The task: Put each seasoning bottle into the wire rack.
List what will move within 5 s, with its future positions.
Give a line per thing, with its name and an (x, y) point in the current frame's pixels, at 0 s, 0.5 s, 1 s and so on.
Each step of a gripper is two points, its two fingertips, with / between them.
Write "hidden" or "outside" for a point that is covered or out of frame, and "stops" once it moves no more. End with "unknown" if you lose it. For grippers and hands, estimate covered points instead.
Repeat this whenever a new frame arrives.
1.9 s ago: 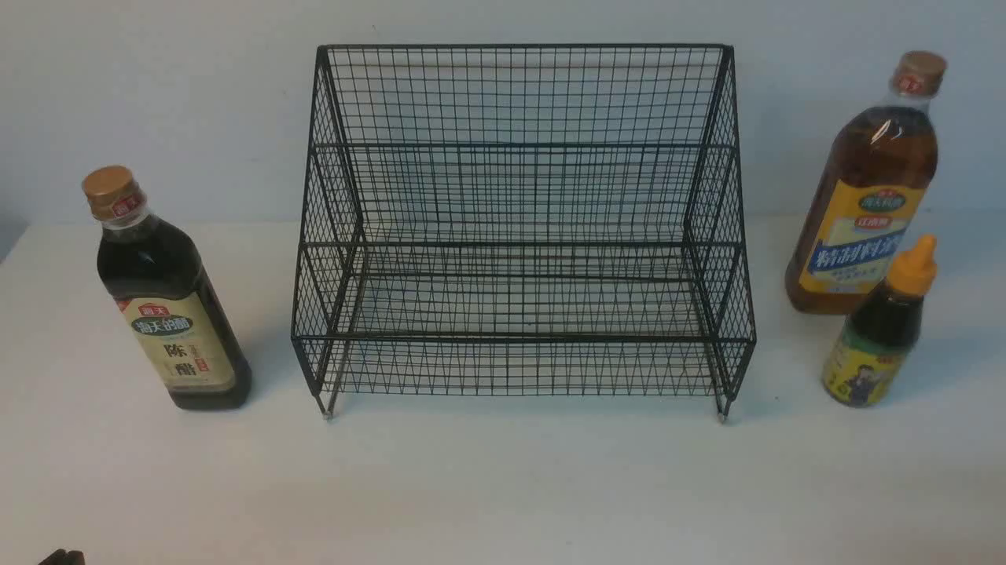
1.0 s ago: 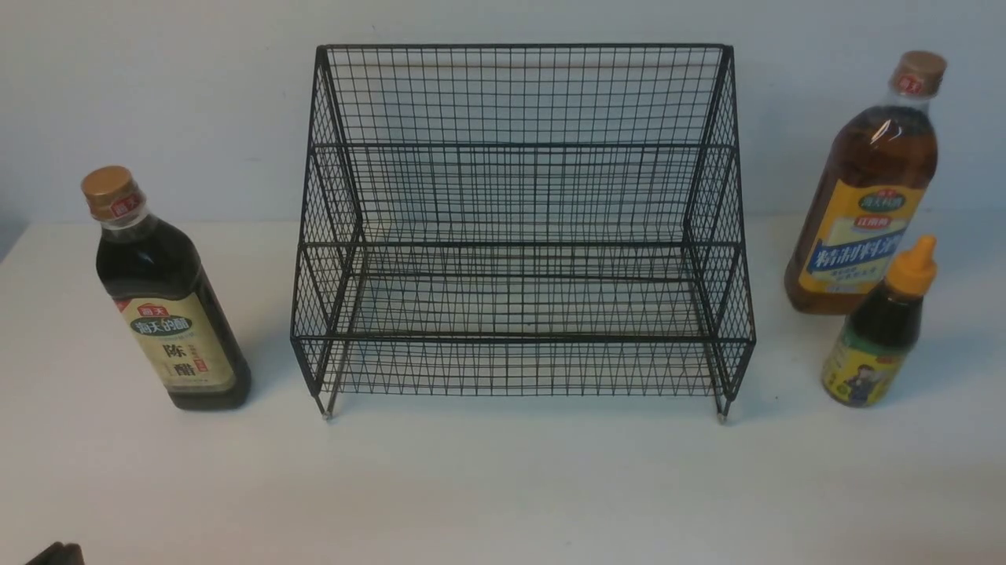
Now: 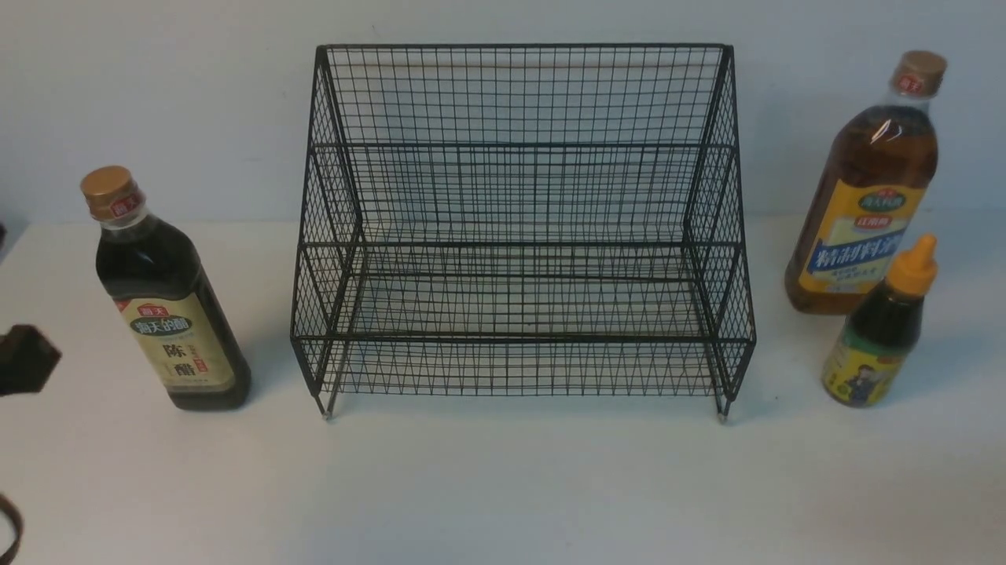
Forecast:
dark vinegar bottle: (170, 301) (170, 301) (169, 301) (165, 301) (160, 303) (156, 292) (154, 261) (289, 191) (354, 187) (373, 242) (379, 253)
robot's left gripper: outside (71, 208)/(124, 207) (73, 176)/(164, 171) (52, 169)/(143, 157) (48, 188)/(124, 180) (127, 185)/(171, 187) (95, 103)/(146, 107) (249, 21)/(298, 31) (316, 22)/(361, 31) (348, 100)/(389, 108) (357, 126)/(396, 133)

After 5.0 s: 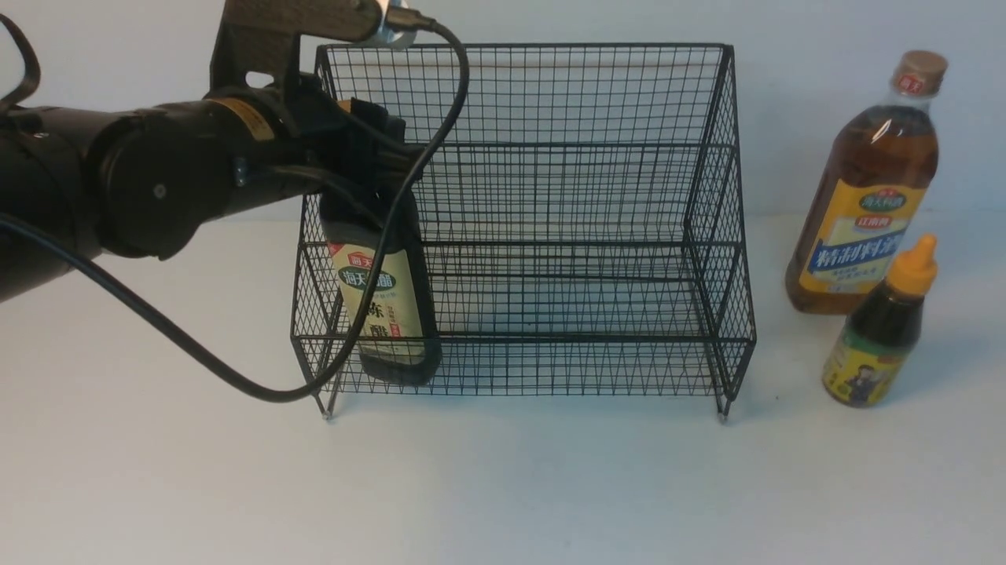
dark vinegar bottle: (379, 253) (385, 250) (396, 252) stops
small sauce bottle with orange cap: (879, 328) (879, 328) (879, 328) (879, 328) (879, 328) (879, 330) (861, 296) (813, 204) (695, 241) (639, 283) (635, 301)
robot's left gripper: (357, 126)/(396, 133) (339, 111)/(397, 122) (296, 39)/(361, 51) (194, 70)/(194, 70) (95, 331)/(95, 331) (79, 351)/(79, 351) (80, 356)/(80, 356) (78, 345)/(78, 345) (77, 344)/(77, 344) (80, 356)/(80, 356) (80, 357)/(80, 357)
robot's right gripper: outside outside outside outside (920, 234)/(994, 239) (858, 260)/(934, 264) (876, 253)/(913, 252) (808, 111)/(848, 106) (638, 143)/(673, 138) (607, 228)/(638, 222) (593, 225)/(648, 215)

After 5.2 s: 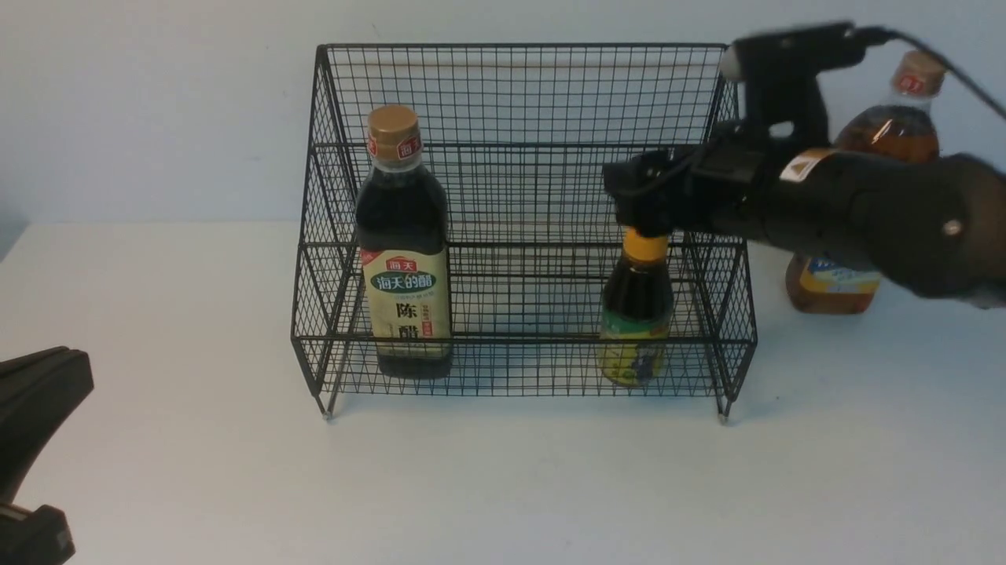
amber cooking wine bottle: (866, 195) (866, 195) (866, 195) (866, 195) (877, 183) (905, 155) (888, 38) (777, 24) (708, 35) (686, 37) (705, 47)
robot's left gripper: (82, 366)/(82, 366) (83, 372)/(83, 372) (78, 372)/(78, 372) (100, 376)/(100, 376) (119, 381)/(119, 381) stops
robot's right gripper: (616, 173)/(675, 163) outside (945, 53)/outside (909, 27)/(986, 37) (867, 93)/(917, 98) (900, 41)/(942, 43) outside outside outside outside outside

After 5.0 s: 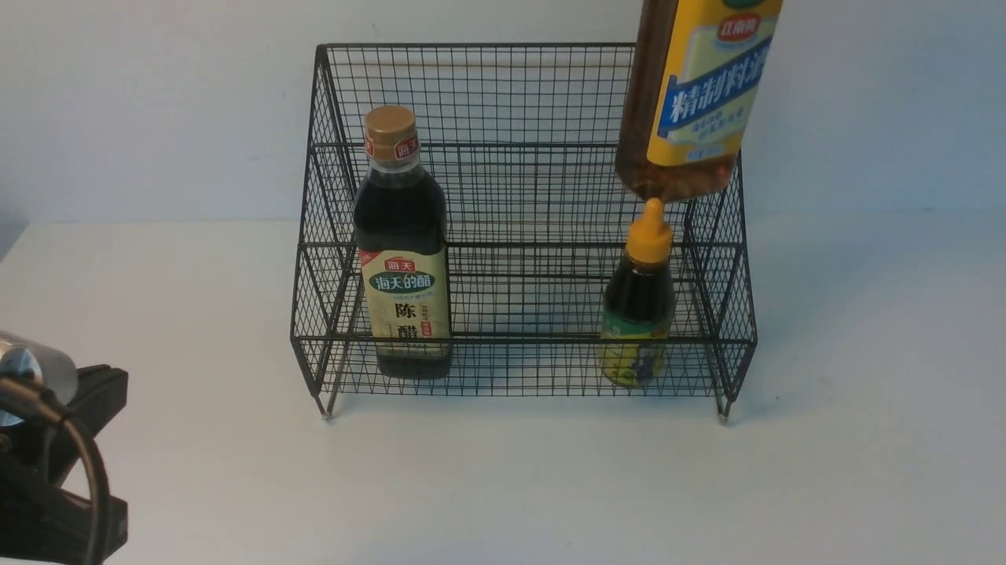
amber cooking wine bottle: (706, 47) (688, 56) (673, 82) (674, 90) (687, 88) (701, 89) (691, 88) (686, 89) (688, 84) (691, 78) (679, 67)
robot's left gripper: (119, 385)/(119, 385) (119, 385)/(119, 385) (119, 385)/(119, 385) (118, 384)/(118, 384) (113, 382)/(113, 382) (112, 382)/(112, 382) (112, 382)/(112, 382) (112, 389)/(112, 389) (98, 383)/(98, 383) stops

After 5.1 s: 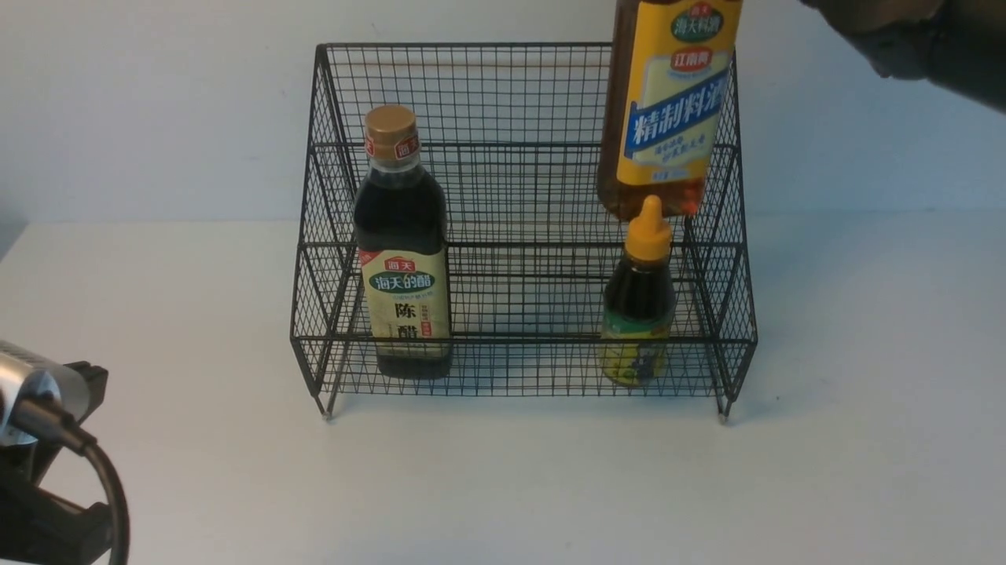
amber cooking wine bottle: (674, 63) (668, 77) (653, 94) (666, 96) (700, 79) (699, 76) (693, 88) (725, 66) (693, 8) (653, 29) (642, 64)
robot's left gripper: (97, 382)/(97, 382) (97, 388)/(97, 388) (95, 398)/(95, 398) (95, 398)/(95, 398) (96, 393)/(96, 393) (96, 392)/(96, 392) (95, 403)/(95, 403) (92, 419)/(92, 419) stops

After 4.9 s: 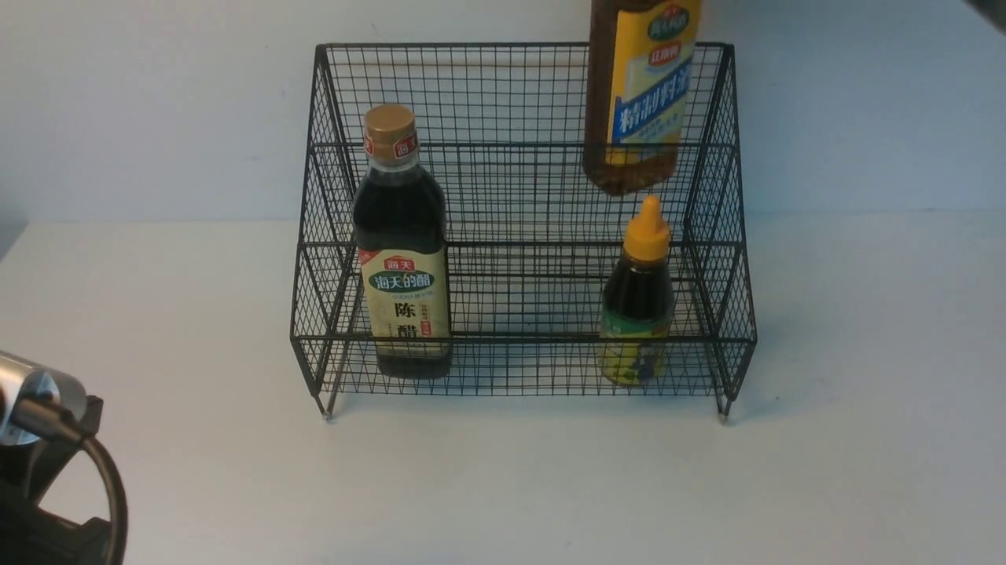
amber cooking wine bottle: (644, 56) (635, 95) (624, 120) (619, 139) (625, 144) stops
robot's left gripper: (92, 413)/(92, 413) (92, 413)/(92, 413) (92, 413)/(92, 413) (92, 413)/(92, 413) (92, 412)/(92, 412) (97, 386)/(97, 386) (108, 388)/(108, 388) (73, 458)/(73, 458) (41, 509)/(41, 509) (40, 515)/(40, 515) (9, 530)/(9, 530)
robot's right gripper: outside outside (609, 2)/outside outside outside outside outside outside stops

